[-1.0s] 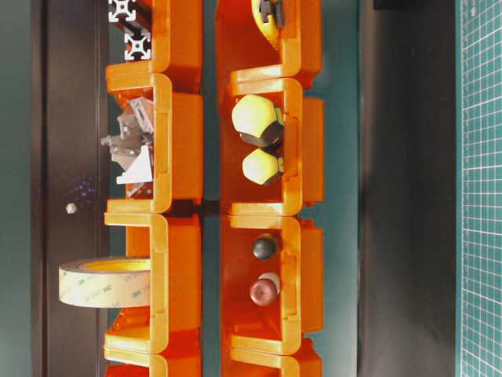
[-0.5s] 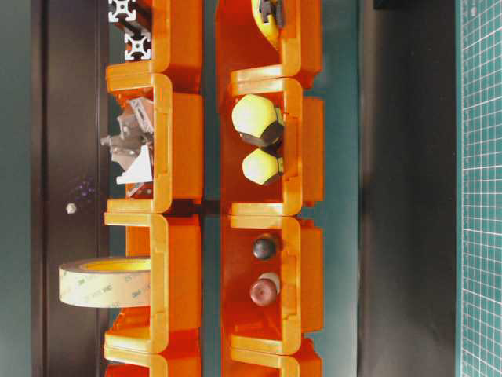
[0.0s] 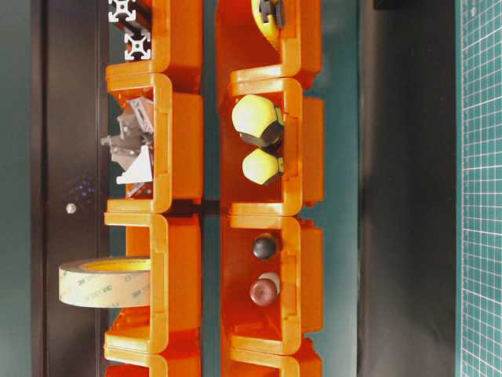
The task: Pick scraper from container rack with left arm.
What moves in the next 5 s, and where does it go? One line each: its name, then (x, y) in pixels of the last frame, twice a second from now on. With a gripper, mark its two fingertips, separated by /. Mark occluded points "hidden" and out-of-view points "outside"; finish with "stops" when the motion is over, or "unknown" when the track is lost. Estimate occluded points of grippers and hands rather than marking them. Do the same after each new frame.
scraper with wooden handle: hidden hidden hidden hidden hidden hidden (209, 361) (269, 323) (384, 200) (416, 189) (428, 202)
black robot gripper: outside outside outside outside outside outside outside outside (325, 220)/(357, 243) (369, 199)/(404, 218) (381, 213)/(419, 235)

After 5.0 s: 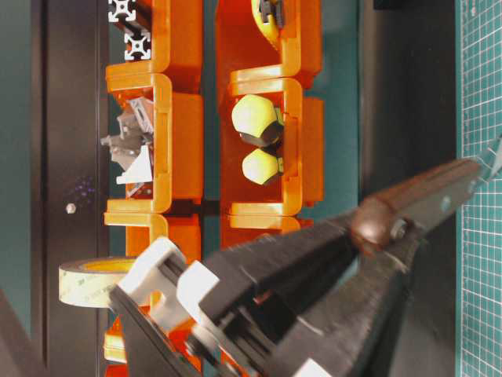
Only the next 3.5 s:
scraper with wooden handle: (425, 198) (494, 283) (499, 146) (500, 174) stops
black robot gripper: (380, 210)/(415, 229) (404, 265)/(500, 366) outside outside outside outside outside outside

